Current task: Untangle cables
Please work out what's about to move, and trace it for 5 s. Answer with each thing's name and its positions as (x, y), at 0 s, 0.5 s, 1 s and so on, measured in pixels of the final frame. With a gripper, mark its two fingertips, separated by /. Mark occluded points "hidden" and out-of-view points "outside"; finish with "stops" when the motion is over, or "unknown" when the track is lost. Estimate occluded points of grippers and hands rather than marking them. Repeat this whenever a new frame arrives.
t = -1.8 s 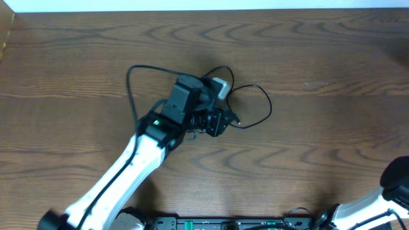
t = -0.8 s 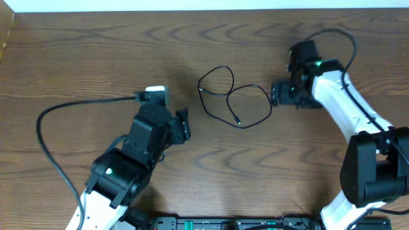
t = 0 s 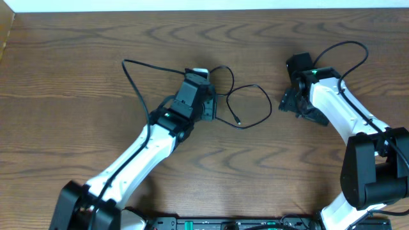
black cable: (234, 99) (234, 99) (234, 99) (235, 99) (252, 105) (269, 111) (274, 112) stops
robot's left gripper: (196, 95)/(215, 99) (189, 84)/(210, 86) (194, 80)/(216, 82) (195, 89)/(215, 91) (239, 111)/(253, 116) (250, 121)/(263, 126) (250, 121)/(264, 126) (250, 120)/(263, 125) (244, 120)/(255, 123) (246, 113)/(257, 116) (235, 101)/(243, 102)
robot's right gripper: (290, 109)/(320, 120) (290, 95)/(318, 107) (285, 94)/(314, 107) (282, 95)/(310, 107) (284, 102)/(313, 114) (303, 110)/(332, 124) (292, 111)/(320, 121) (296, 113)/(324, 124) (289, 116)/(315, 128) (284, 115)/(309, 128) (284, 115)/(309, 129)

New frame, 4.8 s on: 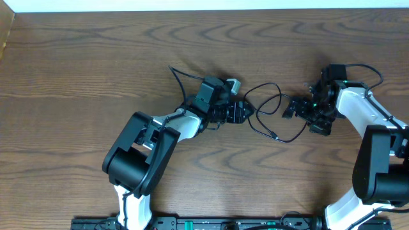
black cable: (274, 112) (274, 112) (275, 112) (272, 111) (268, 110) (267, 109) (267, 109) (267, 109) (268, 110) stops
robot's left gripper: (241, 109)/(252, 111) (231, 95)/(235, 96) (244, 103)/(248, 105) (240, 97)/(244, 99) (238, 94)/(241, 95) (231, 85)/(234, 86) (222, 88)/(225, 89) (226, 90)/(229, 91) (238, 96)/(240, 97) stops
robot's right gripper: (284, 115)/(309, 129) (283, 114)/(308, 127) (281, 113)/(305, 127) (286, 113)/(310, 128) (288, 112)/(312, 126) (288, 111)/(312, 125) (285, 109)/(309, 122) (281, 109)/(305, 122) (282, 109)/(305, 123) (282, 105)/(303, 121) (281, 105)/(301, 122)

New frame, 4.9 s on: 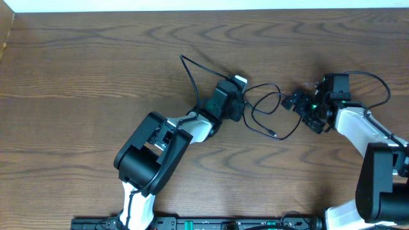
black cable: (270, 112) (261, 117) (252, 121) (252, 123) (258, 127) (263, 130) stops
robot's left gripper: (240, 97)/(242, 99) (240, 97)/(242, 98) (240, 97)/(243, 98) (240, 97)/(243, 98) (240, 97)/(243, 98) (239, 96)/(247, 100) (240, 108)/(250, 114) (241, 119)/(250, 124) (241, 121)/(251, 126) (242, 126)/(252, 131) (245, 127)/(254, 132)
robot's right gripper: (282, 105)/(302, 122) (258, 110)/(280, 125) (263, 125)/(274, 133) (268, 140)/(269, 141) (269, 140)/(269, 140) (290, 135)/(290, 135) (300, 121)/(302, 122) (288, 120)/(305, 124) (283, 120)/(302, 124) (280, 121)/(298, 125) (273, 120)/(287, 124)

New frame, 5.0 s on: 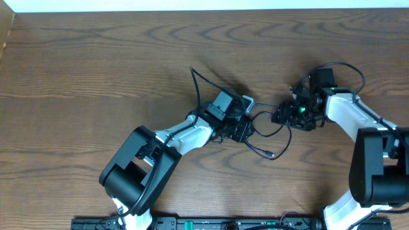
black cable: (266, 131) (261, 134) (259, 136) (257, 136) (255, 133) (276, 111) (339, 86) (380, 75) (394, 71) (405, 68) (404, 72)
robot's left gripper: (245, 127)/(254, 132) (245, 127)/(254, 132) (245, 123)/(255, 128) (246, 121)/(256, 126) (230, 105)/(240, 109) (222, 112)/(233, 115) (234, 121)/(244, 125) (262, 135)/(272, 143) stops
robot's right gripper: (273, 120)/(287, 124) (268, 125)/(276, 128) (274, 136)/(281, 138) (272, 145)/(275, 145) (273, 146)/(273, 146) (295, 99)/(295, 99) (384, 45)/(384, 45) (405, 13)/(405, 13) outside outside outside

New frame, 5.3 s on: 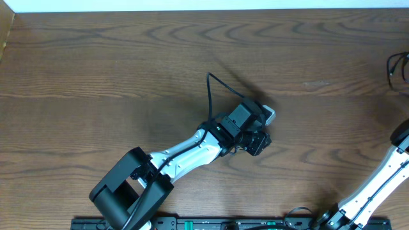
robot's left gripper: (262, 135)/(272, 143) (260, 134)/(270, 142) (248, 130)/(259, 138) (188, 100)/(203, 104) (138, 94)/(158, 93) (127, 95)/(162, 93) (129, 98)/(162, 100) (128, 117)/(161, 120) (132, 135)/(163, 139) (133, 138)/(164, 144) (120, 134)/(156, 135)
robot's right gripper: outside outside outside (388, 27)/outside (324, 47)/(363, 55) (299, 52)/(338, 55) (315, 49)/(360, 55) (304, 93)/(344, 96) (304, 125)/(339, 128) (296, 138)/(329, 142) (299, 128)/(336, 125)

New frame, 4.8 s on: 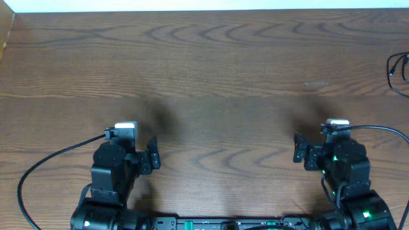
robot's left gripper: (123, 136)/(155, 137) (124, 126)/(159, 129) (125, 127)/(160, 132) (126, 131)/(160, 135) (127, 139)/(161, 144) (127, 140)/(161, 144) (127, 140)/(161, 144) (125, 144)/(160, 149) (119, 150)/(155, 154) (114, 163)/(151, 166) (113, 163)/(150, 166)
robot's right gripper: (296, 135)/(331, 134) (298, 116)/(335, 112) (300, 125)/(337, 123) (303, 125)/(341, 124) (303, 138)/(340, 136) stops

